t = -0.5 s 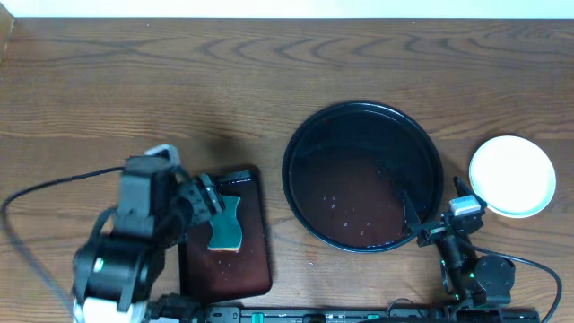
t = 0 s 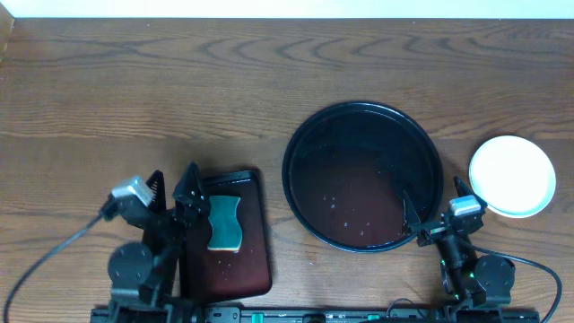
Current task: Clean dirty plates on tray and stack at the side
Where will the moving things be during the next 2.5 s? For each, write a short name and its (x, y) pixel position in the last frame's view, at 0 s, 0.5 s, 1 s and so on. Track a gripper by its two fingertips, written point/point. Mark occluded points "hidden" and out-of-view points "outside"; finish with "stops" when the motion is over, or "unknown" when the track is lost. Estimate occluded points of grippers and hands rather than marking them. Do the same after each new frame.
robot's left gripper: (160, 168)/(191, 162) (165, 176)/(195, 174) (166, 185)/(195, 179) stops

